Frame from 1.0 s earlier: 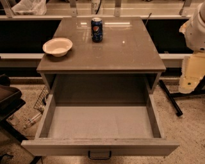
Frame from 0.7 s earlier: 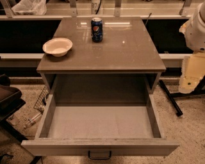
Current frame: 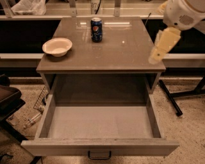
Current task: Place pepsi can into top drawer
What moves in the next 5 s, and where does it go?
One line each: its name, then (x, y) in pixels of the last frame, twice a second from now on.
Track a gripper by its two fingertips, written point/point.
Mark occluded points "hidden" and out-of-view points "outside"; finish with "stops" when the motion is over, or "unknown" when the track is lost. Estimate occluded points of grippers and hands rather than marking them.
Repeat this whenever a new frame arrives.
blue Pepsi can: (97, 30) (97, 30) (97, 30) (97, 30) (97, 30) (97, 30) (97, 29) (97, 29) (97, 29) (99, 27) (101, 26)
robot gripper: (153, 63)/(151, 59) (129, 46)/(127, 42) (111, 40)/(111, 37) (103, 36)/(103, 32) (94, 31)/(96, 28) (88, 28)/(91, 25) (89, 28)/(93, 24) (90, 27)/(94, 22) (89, 27)/(94, 22) (91, 26)/(96, 20) (93, 25)/(99, 18)

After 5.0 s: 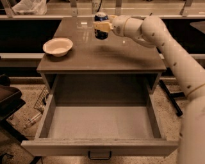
blue Pepsi can: (101, 26) (108, 38) (120, 59) (128, 77) (127, 87) (117, 95) (106, 99) (94, 100) (85, 101) (80, 102) (78, 103)
robot gripper: (93, 25)/(99, 18) (100, 39)/(107, 29) (111, 60)/(120, 49) (120, 80)/(128, 67) (118, 90)/(126, 77) (109, 97)/(116, 84) (98, 102)/(105, 89) (87, 103)/(94, 91) (77, 103)/(84, 91) (72, 104)/(79, 92) (70, 106)/(77, 94)

